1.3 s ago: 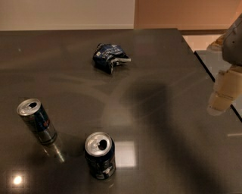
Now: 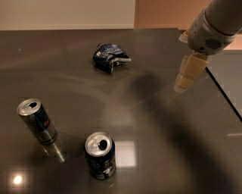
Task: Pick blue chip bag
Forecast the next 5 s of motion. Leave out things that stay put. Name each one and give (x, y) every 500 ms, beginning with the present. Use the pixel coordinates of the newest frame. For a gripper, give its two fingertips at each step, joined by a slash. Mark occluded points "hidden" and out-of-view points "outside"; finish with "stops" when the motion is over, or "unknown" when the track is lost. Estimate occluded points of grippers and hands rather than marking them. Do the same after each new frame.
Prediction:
blue chip bag: (110, 58) (110, 58) (110, 58) (110, 58) (110, 58) (110, 58) (110, 58) (108, 58) (105, 58) (108, 57) (109, 52)
robot gripper: (178, 90)/(180, 39) (163, 83)/(166, 37) (147, 77)/(153, 36) (133, 72)/(140, 36) (124, 72)/(130, 39) (117, 70)/(124, 39) (112, 69)/(119, 39) (109, 66)/(115, 43) (111, 59)/(112, 53) (112, 54)/(113, 50) (114, 47)/(115, 45)

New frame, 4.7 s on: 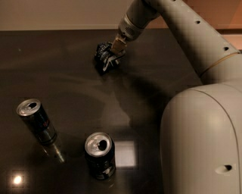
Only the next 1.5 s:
blue chip bag: (109, 56) (109, 48) (110, 39) (111, 33)
robot gripper: (113, 53)/(114, 50) (114, 44)/(115, 41) (116, 35)/(117, 32) (118, 30)/(118, 27)

